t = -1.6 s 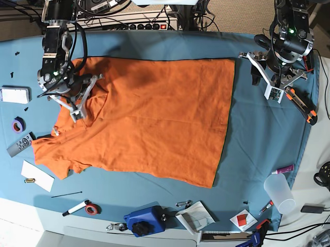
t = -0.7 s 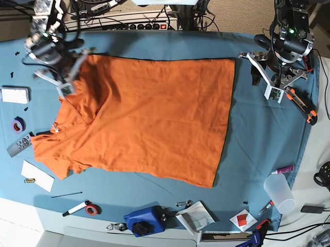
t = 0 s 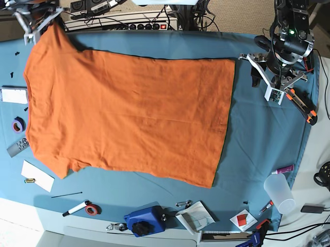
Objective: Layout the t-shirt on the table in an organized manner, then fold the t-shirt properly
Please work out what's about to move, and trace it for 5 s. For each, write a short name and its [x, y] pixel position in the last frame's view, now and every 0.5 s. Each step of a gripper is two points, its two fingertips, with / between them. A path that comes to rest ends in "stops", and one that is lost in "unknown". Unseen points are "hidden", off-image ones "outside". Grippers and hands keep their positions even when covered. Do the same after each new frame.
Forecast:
robot's left gripper: [269, 92]/[256, 88] [250, 90]/[237, 83] [250, 69]/[239, 66] [247, 70]/[236, 66] [262, 70]/[249, 64] [300, 65]/[287, 63] [300, 67]/[287, 65] [300, 68]/[287, 66] [300, 69]/[287, 67] [300, 69]/[287, 67] [294, 67]/[280, 65]
robot's right gripper: [52, 20]/[51, 20] [63, 17]/[58, 18] [50, 28]/[44, 27] [40, 30]/[34, 29] [34, 30]/[28, 29] [44, 32]/[39, 30] [47, 29]/[41, 26] [52, 32]/[45, 29] [59, 33]/[55, 29] [57, 36]/[57, 36] [49, 53]/[49, 52]

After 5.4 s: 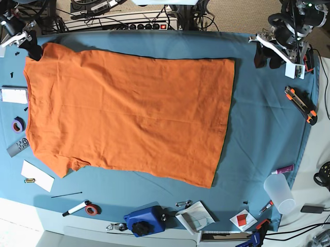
orange t-shirt: [129, 113] [129, 114] [129, 114] [128, 114] [141, 103] [143, 106] [142, 115] [139, 120] stops
robot's left gripper: [273, 69]/[260, 68] [238, 73]/[226, 73] [233, 72]/[222, 74] [223, 69]/[222, 69] [244, 54]/[243, 54] [256, 68]/[255, 68] [244, 91]/[243, 91] [247, 111]/[246, 111] [242, 118]/[241, 118] [245, 122]/[234, 122] [257, 148]/[245, 146]
robot's right gripper: [44, 54]/[44, 54] [35, 59]/[35, 59] [35, 59]/[34, 59] [34, 62]/[34, 62] [41, 48]/[41, 48] [36, 59]/[35, 59] [40, 74]/[40, 74] [44, 92]/[43, 92] [46, 97]/[45, 97] [41, 105]/[37, 103] [28, 121]/[24, 119]

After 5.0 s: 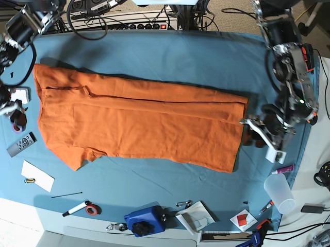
robot's left gripper: [257, 148]/[245, 146] [295, 158]/[284, 155] [290, 160]/[279, 157] [290, 160]/[279, 157] [290, 159]/[279, 157] [280, 158]/[269, 156] [276, 158]/[264, 155] stops
robot's right gripper: [28, 121]/[24, 119] [43, 149]/[36, 149] [55, 138]/[54, 138] [57, 125]/[56, 125] [51, 129]/[50, 129] [53, 136]/[45, 136] [63, 135]/[59, 135] [58, 120]/[58, 120] [62, 118]/[61, 118] [70, 113]/[63, 115] [53, 136]/[46, 136]

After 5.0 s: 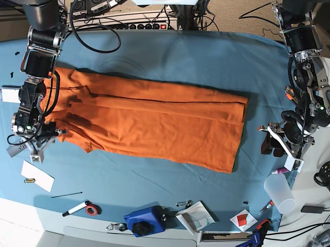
robot's left gripper: [276, 157]/[264, 155] [276, 158]/[265, 155] [276, 158]/[264, 155] [276, 158]/[264, 155] [276, 158]/[264, 156] [276, 158]/[264, 155] [271, 157]/[260, 155] [267, 157]/[256, 155] [267, 157]/[256, 155] [238, 160]/[228, 154] [237, 183]/[228, 179]
robot's right gripper: [53, 136]/[46, 136] [57, 110]/[57, 110] [55, 111]/[54, 111] [68, 86]/[60, 89] [58, 129]/[49, 129] [63, 119]/[56, 118] [66, 119]/[65, 118] [61, 129]/[60, 129] [52, 155]/[51, 155] [49, 161]/[48, 161] [48, 160]/[47, 160]

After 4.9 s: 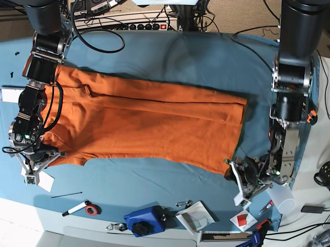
orange t-shirt: [139, 121] [139, 120] [139, 121] [139, 121] [139, 121] [137, 114] [134, 107] [133, 103] [133, 102] [132, 100] [131, 100]
robot's left gripper: [235, 184]/[226, 179] [228, 175]/[218, 171] [233, 174]/[223, 170] [222, 166]/[221, 165] [227, 176]/[226, 175] [228, 159]/[227, 158] [225, 148]/[223, 147] [222, 136]/[221, 135] [224, 139]/[222, 139] [231, 127]/[229, 126] [246, 126]/[230, 122]
robot's right gripper: [48, 161]/[47, 160] [49, 157]/[48, 157] [49, 156]/[49, 156] [49, 157]/[49, 157] [59, 160]/[58, 159] [46, 137]/[46, 137] [37, 105]/[36, 104] [39, 92]/[39, 92] [38, 96]/[37, 96] [43, 87]/[42, 87] [52, 84]/[45, 83]

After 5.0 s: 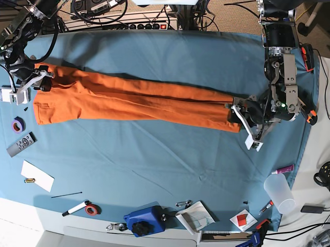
orange t-shirt: [131, 100] [130, 100] [158, 103] [151, 102] [138, 101] [138, 101] [138, 101] [138, 101] [139, 102] [127, 103] [107, 106]
robot's left gripper: [246, 126]/[230, 122] [226, 117]/[218, 116] [255, 126]/[253, 125] [239, 125]/[237, 124] [185, 115]/[183, 113] [175, 119]/[162, 108] [173, 136]/[158, 125] [216, 132]/[200, 125] [211, 131]/[195, 124] [211, 131]/[195, 124] [211, 120]/[195, 112]
robot's right gripper: [52, 84]/[45, 83] [52, 84]/[45, 83] [52, 86]/[45, 86] [52, 91]/[45, 90] [52, 90]/[45, 90] [52, 92]/[45, 91] [52, 92]/[45, 91] [57, 93]/[47, 93] [79, 92]/[69, 91] [105, 97]/[99, 95] [71, 99]/[69, 99]

